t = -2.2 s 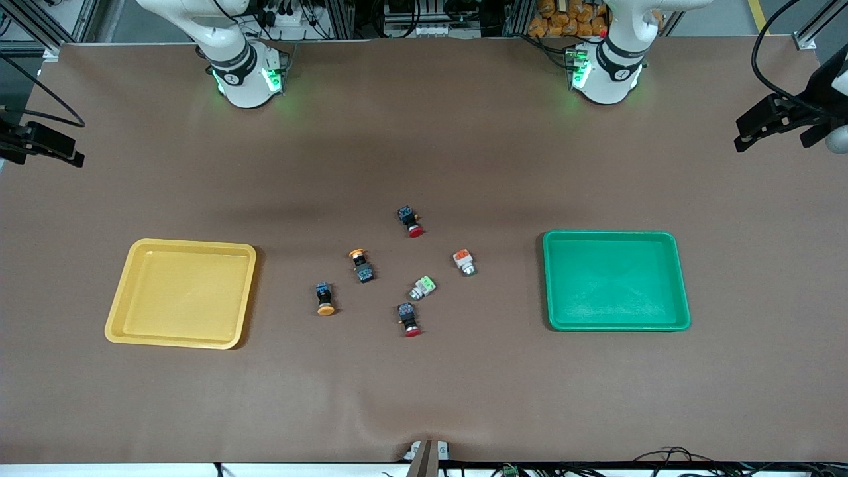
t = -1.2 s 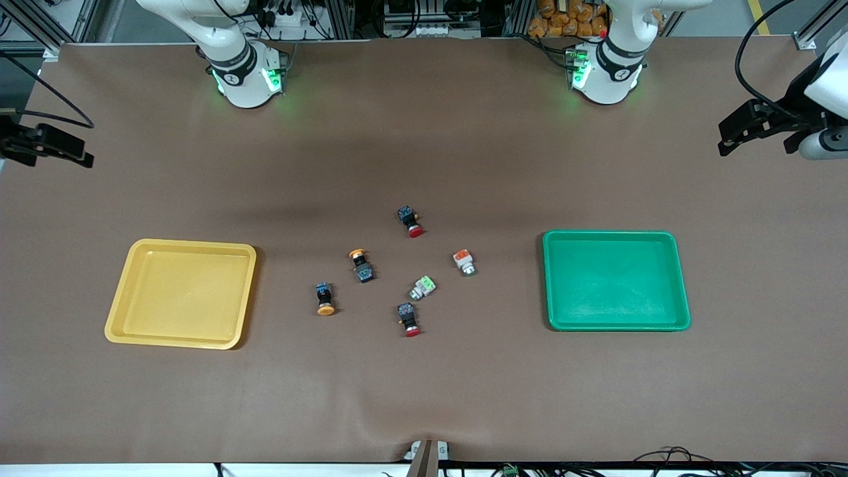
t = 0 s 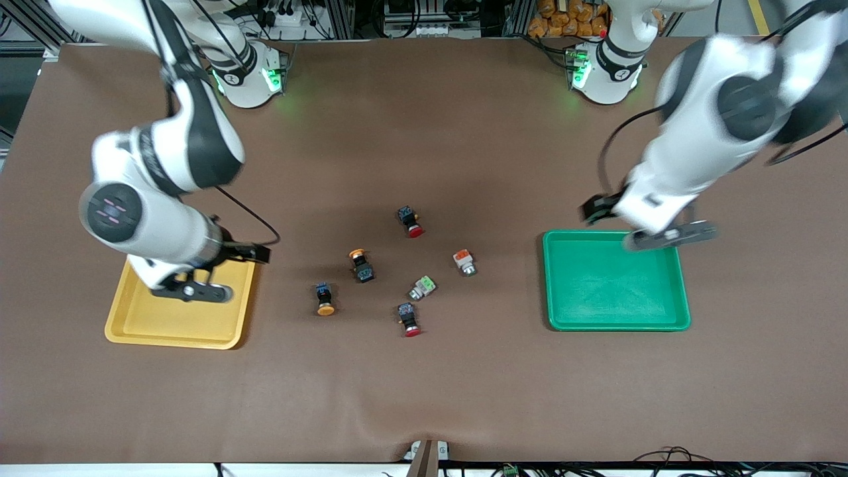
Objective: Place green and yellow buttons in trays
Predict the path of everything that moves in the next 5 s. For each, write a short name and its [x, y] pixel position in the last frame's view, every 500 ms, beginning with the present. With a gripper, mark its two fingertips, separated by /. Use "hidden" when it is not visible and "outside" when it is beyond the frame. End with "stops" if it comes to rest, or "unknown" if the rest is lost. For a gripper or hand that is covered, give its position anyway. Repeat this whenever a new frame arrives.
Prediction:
yellow push button with black body: [325, 299] [325, 299] [325, 299] hidden hidden hidden [325, 299] [323, 301] hidden hidden [175, 313]
white and orange button: [464, 262] [464, 262] [464, 262] hidden hidden hidden hidden [643, 277] stops
robot's left gripper: [594, 222]/[640, 215] [502, 256]/[537, 240] [467, 269]/[494, 248] [454, 267]/[481, 247] [459, 267]/[470, 258] [497, 277]/[510, 269] [577, 279]/[593, 272] [639, 275]/[655, 270] [645, 278]/[660, 273] [627, 285]/[661, 273] [543, 284]/[576, 268]
robot's right gripper: [218, 254]/[261, 258] [268, 275]/[307, 276] [291, 305]/[329, 300] [312, 300]/[348, 293] [306, 302]/[342, 293] [306, 304]/[338, 296] [316, 303]/[328, 300] [315, 304]/[326, 301] [275, 309]/[288, 307] [169, 297]/[183, 297] [152, 295]/[194, 288]

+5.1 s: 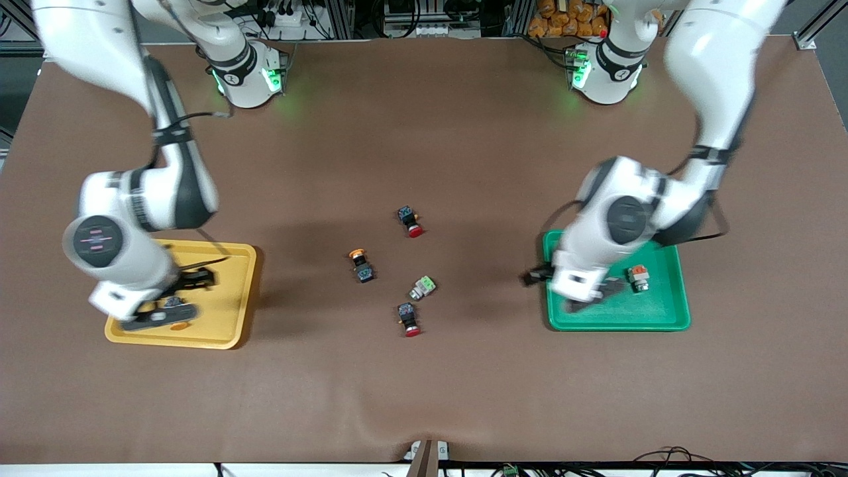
yellow push button with black-blue body: [362, 265] [362, 265] hidden hidden [362, 265] [345, 274] [264, 286] [221, 298] [217, 304] stops
white and green button: [423, 288] [423, 288] [423, 288] [423, 288] [423, 288] [423, 288] [422, 289] hidden [594, 288] [608, 275] [610, 272]
robot's left gripper: [528, 282]/[561, 267] [461, 289]/[497, 281] [434, 289]/[469, 293] [422, 286]/[455, 299] [411, 285]/[443, 300] [403, 283]/[434, 299] [411, 291]/[425, 299] [437, 309]/[453, 315] [564, 301]/[581, 302] [607, 275]/[622, 273] [615, 277]/[651, 272]
robot's right gripper: [166, 296]/[209, 287] [294, 290]/[331, 273] [345, 284]/[376, 268] [351, 278]/[382, 263] [349, 281]/[374, 265] [356, 281]/[370, 272] [258, 299]/[273, 293] [195, 298]/[222, 287] [153, 280]/[193, 267] [97, 223]/[143, 216] [48, 174]/[96, 174]

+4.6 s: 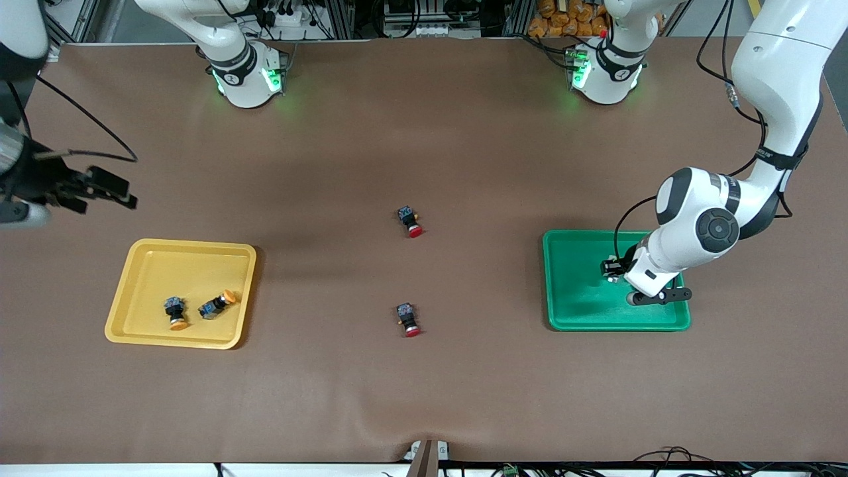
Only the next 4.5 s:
robot's left gripper: [607, 275]/[624, 273] [631, 272]/[671, 267] [685, 239]/[739, 229] [699, 205]/[753, 194] [722, 173]/[778, 164] [719, 154]/[773, 145] [706, 151]/[761, 145] [719, 150]/[775, 143] [733, 149]/[789, 143] [737, 148]/[794, 143]
robot's right gripper: [88, 210]/[134, 205] [44, 167]/[93, 169] [33, 163]/[82, 166] [39, 169]/[88, 172] [35, 169]/[84, 173] stops

